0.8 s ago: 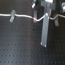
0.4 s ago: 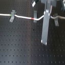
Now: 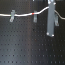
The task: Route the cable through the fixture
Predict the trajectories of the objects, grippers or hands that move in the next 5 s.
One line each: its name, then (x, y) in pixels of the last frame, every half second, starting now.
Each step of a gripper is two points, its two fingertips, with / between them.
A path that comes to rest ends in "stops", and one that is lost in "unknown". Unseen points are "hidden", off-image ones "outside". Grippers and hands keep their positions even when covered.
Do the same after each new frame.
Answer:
white cable with colored bands: (34, 13) (36, 13) (38, 13) (39, 16) (39, 18) (38, 18) (38, 19) (37, 19) (37, 20) (37, 23) (37, 24)
robot gripper: (52, 10)/(52, 8) (55, 9)/(55, 7) (59, 8)/(58, 6) (60, 8)/(59, 7) (59, 9)/(58, 8) (58, 10)/(57, 9) (57, 12)/(57, 11) (57, 13)/(56, 12) (56, 14)/(55, 13) (54, 16)/(53, 14) (53, 17)/(52, 15)

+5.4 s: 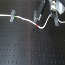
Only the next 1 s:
white cable with colored bands: (37, 25) (36, 28) (36, 30)
robot gripper: (52, 17)/(51, 16) (48, 19)/(48, 17) (46, 19)/(46, 18)

